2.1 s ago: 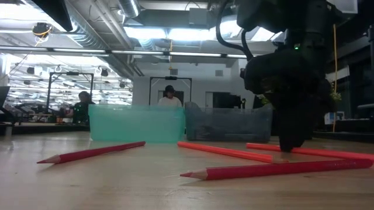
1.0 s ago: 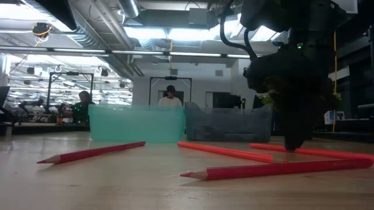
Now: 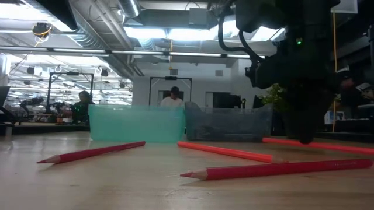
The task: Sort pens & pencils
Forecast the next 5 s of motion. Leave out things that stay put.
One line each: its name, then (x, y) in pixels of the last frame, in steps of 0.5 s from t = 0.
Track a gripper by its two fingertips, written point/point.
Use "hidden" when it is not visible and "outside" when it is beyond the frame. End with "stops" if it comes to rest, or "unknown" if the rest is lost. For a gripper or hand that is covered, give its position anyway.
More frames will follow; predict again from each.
orange pencil: (323, 146) (313, 132) (245, 106) (178, 80) (160, 85) (146, 90) (142, 100) hidden hidden hidden hidden
robot's left gripper: (75, 30)/(74, 29) (77, 30)/(75, 29) (71, 34)/(70, 34) (69, 35)/(67, 35) (74, 32)/(72, 32) (74, 32)/(73, 33) (74, 32)/(73, 33) (76, 31)/(75, 32) (76, 31)/(75, 32) (76, 31)/(75, 32) (66, 32)/(64, 32)
robot's right gripper: (304, 148)/(304, 148) (285, 135)/(285, 135) (220, 91)/(220, 91) (166, 80)/(166, 80) (148, 80)/(148, 80) (134, 82)/(134, 82) (142, 102)/(142, 102) (142, 111)/(142, 111) (140, 125)/(140, 125) (133, 116)/(134, 117) (157, 64)/(158, 65)

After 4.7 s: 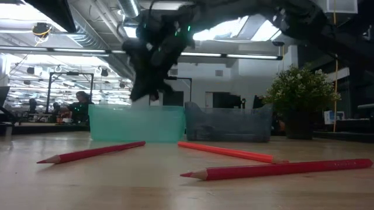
robot's left gripper: (73, 33)/(72, 33) (65, 26)/(63, 25) (109, 80)/(109, 79) (133, 111)/(136, 109) (126, 131)/(130, 130) (125, 132)/(129, 131) (130, 127)/(133, 125) (136, 126)/(140, 124) (131, 129)/(135, 128) (122, 133)/(133, 130) (112, 159)/(125, 159)
robot's right gripper: (132, 100)/(133, 100) (189, 40)/(189, 40) outside outside outside outside outside outside outside stops

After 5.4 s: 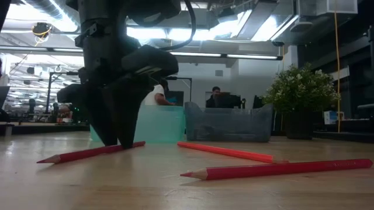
dark red pencil: (91, 152) (77, 152) (69, 151) (62, 149) (51, 121) (74, 88) (122, 71) (152, 88) hidden hidden hidden
robot's left gripper: (98, 163)/(110, 163) (81, 165)/(89, 166) (63, 163)/(69, 166) (65, 163)/(66, 164) (70, 125)/(70, 125) (89, 91)/(90, 92) (125, 74)/(125, 74) (151, 89)/(151, 89) (144, 120)/(145, 120) (146, 122)/(149, 123) (150, 109)/(154, 111)

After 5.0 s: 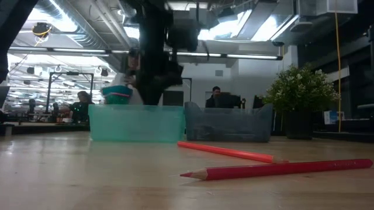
orange pencil: (232, 153) (232, 153) (232, 153) (232, 153) (232, 153) (232, 153) (232, 153) (232, 153) (235, 153) (251, 149) (267, 145)
robot's left gripper: (150, 109)/(154, 111) (132, 66)/(133, 66) (142, 78)/(132, 80) (189, 108)/(181, 112) (201, 130)/(191, 135) (208, 139)/(198, 144) (210, 141)/(200, 146) (211, 158)/(201, 163) (204, 163)/(203, 164) (214, 140)/(214, 140) (198, 130)/(197, 130)

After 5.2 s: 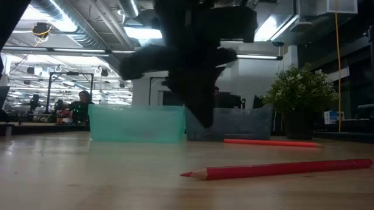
green plastic bin: (137, 124) (137, 124) (137, 124) (135, 124) (129, 123) (127, 123) (127, 123) (127, 123) (131, 123) (140, 124) (141, 124)
robot's left gripper: (209, 127)/(209, 127) (256, 108)/(253, 111) (268, 120)/(265, 124) (264, 117)/(262, 122) (159, 85)/(156, 89) (147, 24)/(144, 26) (130, 40)/(127, 43) (87, 82)/(86, 85) (85, 112)/(85, 113) (105, 115)/(105, 115) (102, 115)/(102, 115)
robot's right gripper: outside outside outside outside outside (272, 44)/(272, 44) (297, 122)/(297, 122) (303, 126)/(303, 126) stops

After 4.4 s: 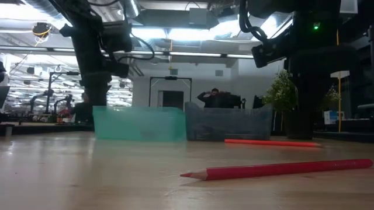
robot's left gripper: (105, 115)/(105, 116) (106, 115)/(106, 115) (95, 91)/(95, 91) (111, 56)/(112, 54) (113, 53)/(114, 52) stops
robot's right gripper: (303, 126)/(302, 126) (303, 126)/(302, 126) (300, 127)/(300, 127) (298, 130)/(298, 129) (298, 131)/(298, 130) (308, 145)/(308, 143) (298, 154)/(298, 151) (310, 148)/(312, 148) (301, 137)/(301, 134) (303, 149)/(302, 146) (292, 154)/(293, 152)

